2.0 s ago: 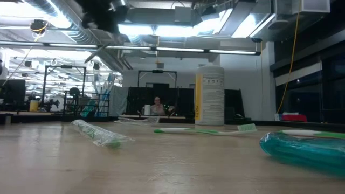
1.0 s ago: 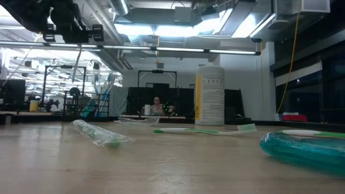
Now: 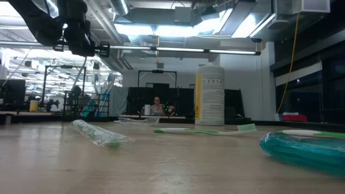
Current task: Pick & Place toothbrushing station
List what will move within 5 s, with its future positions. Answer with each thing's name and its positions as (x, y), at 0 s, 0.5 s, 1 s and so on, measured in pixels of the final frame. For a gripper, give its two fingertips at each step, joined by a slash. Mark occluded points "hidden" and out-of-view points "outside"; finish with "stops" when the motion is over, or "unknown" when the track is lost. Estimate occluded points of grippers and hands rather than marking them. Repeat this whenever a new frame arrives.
green and white toothbrush: (79, 74) (76, 86) (74, 96) stops
plastic-wrapped green toothbrush: (101, 134) (101, 134) (101, 134) (101, 134) (101, 134) (101, 134) (100, 134) (132, 106) (121, 91) (100, 81) (78, 70)
robot's left gripper: (88, 52)/(88, 52) (89, 61)/(94, 61) (121, 39)/(126, 36) (102, 71)/(104, 65) (21, 87)/(31, 80) (65, 109)/(78, 103) (72, 125)/(84, 120) (104, 108)/(104, 108) (105, 36)/(106, 36) (77, 30)/(77, 30) (75, 36)/(75, 36)

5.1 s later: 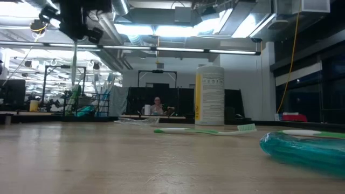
plastic-wrapped green toothbrush: (74, 67) (73, 75) (73, 83) (73, 91) (72, 94) stops
green and white toothbrush: (205, 131) (205, 131) (205, 131) (205, 131) (205, 131) (205, 131) (205, 131) (205, 131) (204, 131) (199, 130) (194, 130)
robot's left gripper: (76, 40)/(76, 40) (73, 50)/(73, 50) (72, 57)/(72, 57) (75, 72)/(80, 73) (103, 65)/(112, 64) (153, 63)/(154, 60) (208, 92)/(207, 91) (226, 106)/(226, 105) (231, 112)/(231, 111) (230, 118)/(230, 117) (194, 140)/(193, 140)

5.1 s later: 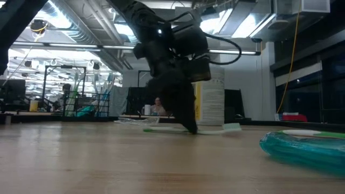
green and white toothbrush: (192, 130) (149, 128) (137, 127) (143, 126) (144, 117) (124, 72) (93, 53) (82, 60) (80, 66) (77, 77) (74, 86)
robot's left gripper: (183, 144)/(182, 144) (153, 129)/(151, 128) (176, 113)/(174, 113) (176, 125)/(176, 125) (182, 115)/(182, 115) (172, 56)/(172, 56) (111, 34)/(111, 34) (95, 40)/(95, 40) (89, 43)/(89, 43) (89, 56)/(89, 56) (83, 68)/(83, 68)

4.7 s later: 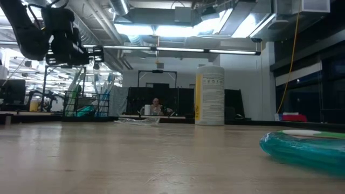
robot's left gripper: (85, 60)/(85, 60) (83, 70)/(86, 69) (114, 30)/(117, 27) (173, 27)/(175, 24) (125, 56)/(127, 56) (106, 31)/(110, 30) (97, 20)/(102, 17) (88, 49)/(91, 48) (135, 36)/(136, 36) (185, 30)/(186, 28) (171, 14)/(172, 12)

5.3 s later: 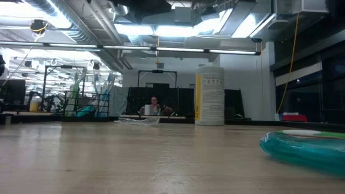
green and white toothbrush: (317, 134) (317, 134) (317, 134) (317, 134) (317, 134) (317, 134) (313, 131) (305, 127) hidden hidden hidden
robot's left gripper: (170, 9)/(170, 7) outside outside outside outside outside outside outside outside outside outside
robot's right gripper: outside outside outside outside (302, 118)/(308, 118) (292, 121)/(298, 122) (295, 134)/(300, 134) (275, 125)/(276, 125) (212, 13)/(213, 14) outside outside

